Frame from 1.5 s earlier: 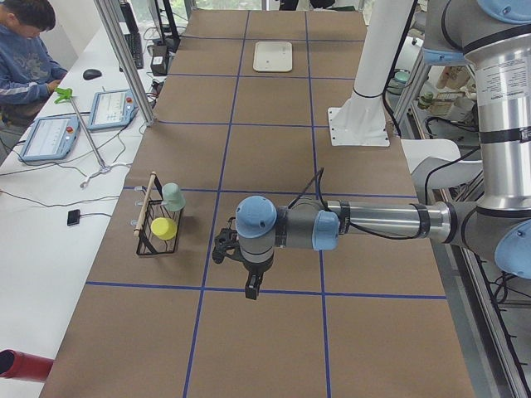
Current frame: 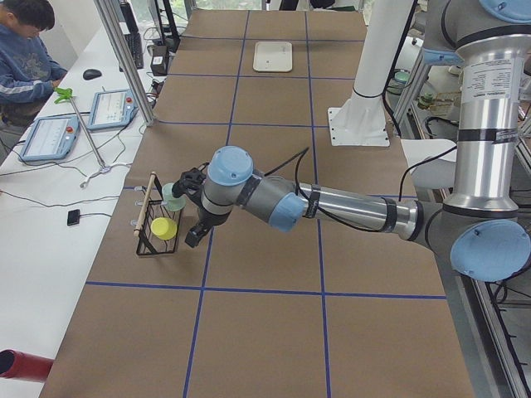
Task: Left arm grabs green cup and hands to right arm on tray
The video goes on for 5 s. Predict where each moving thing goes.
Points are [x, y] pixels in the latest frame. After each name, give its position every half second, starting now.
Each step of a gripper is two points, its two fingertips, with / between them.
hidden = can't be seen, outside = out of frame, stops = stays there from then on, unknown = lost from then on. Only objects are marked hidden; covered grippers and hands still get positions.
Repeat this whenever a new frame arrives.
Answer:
pale green cup: [173, 197] [173, 197] [173, 197] [173, 197] [173, 197] [173, 197] [173, 197] [173, 197] [173, 197] [171, 193] [169, 180]
robot's left gripper: [196, 244]/[217, 222] [181, 236]/[203, 216] [178, 210]/[195, 189] [169, 189]/[183, 169] [166, 189]/[178, 171] [167, 196]/[179, 179] [168, 200]/[180, 183] [167, 201]/[179, 186] [166, 202]/[178, 187] [165, 198]/[174, 187] [160, 183]/[170, 171]
robot's right gripper: [269, 6]/outside [265, 6]/outside [258, 7]/[253, 1] [251, 17]/[248, 13] stops

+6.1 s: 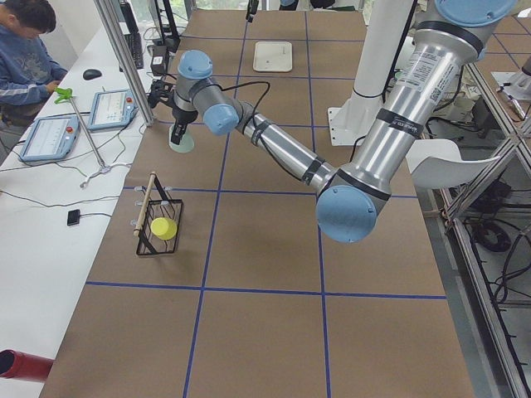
pale green cup: [181, 139] [206, 112] [237, 76] hidden hidden hidden hidden hidden hidden hidden hidden
robot's left gripper: [176, 143]/[183, 129] [202, 119]/[206, 104] [234, 82]/[236, 67] [260, 57]/[262, 41] [269, 47]/[271, 29] [270, 49]/[272, 32] [273, 49]/[274, 31] [275, 48]/[277, 30] [278, 47]/[280, 29] stops
robot's right gripper: [250, 24]/[248, 22] [255, 26]/[252, 30] [265, 30]/[261, 42] [280, 36]/[274, 54] [285, 32]/[278, 54] [286, 21]/[279, 44] [287, 17]/[280, 41] [287, 16]/[280, 40] [287, 16]/[279, 40] [285, 19]/[280, 35] [284, 21]/[280, 34]

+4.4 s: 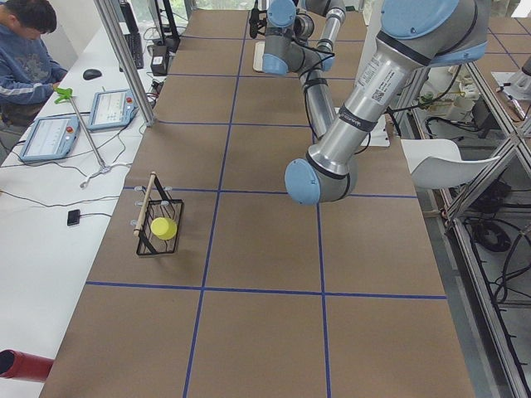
pale green cup: hidden hidden hidden hidden hidden hidden hidden [236, 28] [241, 26] [251, 21] [261, 21]
robot's left gripper: [279, 46]/[281, 29] [279, 44]/[281, 27] [280, 43]/[282, 25] [278, 43]/[282, 19] [272, 42]/[276, 16] [263, 44]/[266, 18] [254, 58]/[256, 33] [237, 90]/[240, 68] [227, 135]/[233, 116] [213, 184]/[226, 167] [207, 224]/[225, 204]
robot's right gripper: [285, 18]/[279, 37] [284, 21]/[280, 34] [283, 22]/[280, 33] [282, 26]/[281, 29] [279, 21]/[278, 23] [263, 28]/[263, 29] [242, 36]/[242, 36] [236, 33]/[236, 34] [241, 27]/[241, 27] [251, 23]/[251, 23] [262, 24]/[262, 23]

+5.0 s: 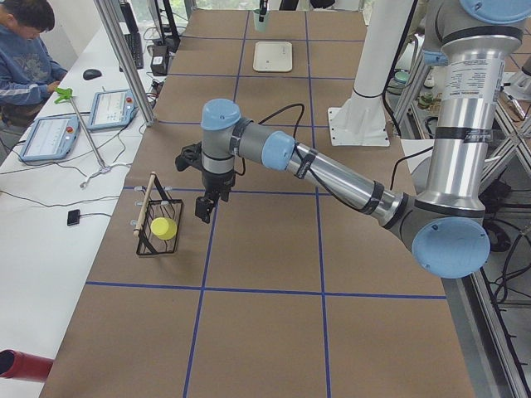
pale green cup: [261, 21] [269, 21] [270, 28] [270, 35] [269, 41] [269, 45] [268, 50] stops
robot's left gripper: [207, 221]/[224, 201] [226, 262]/[237, 235] [253, 288]/[260, 259] [255, 287]/[261, 257] [255, 288]/[261, 258] [254, 287]/[260, 257] [255, 289]/[260, 259] [256, 292]/[261, 262] stops
robot's right gripper: [262, 24]/[262, 23] [272, 24]/[271, 24] [277, 27]/[277, 27] [272, 38]/[272, 38] [270, 48]/[270, 48] [270, 52]/[268, 48] [267, 39]/[264, 33] [262, 11]/[259, 4] outside outside [275, 2]/outside

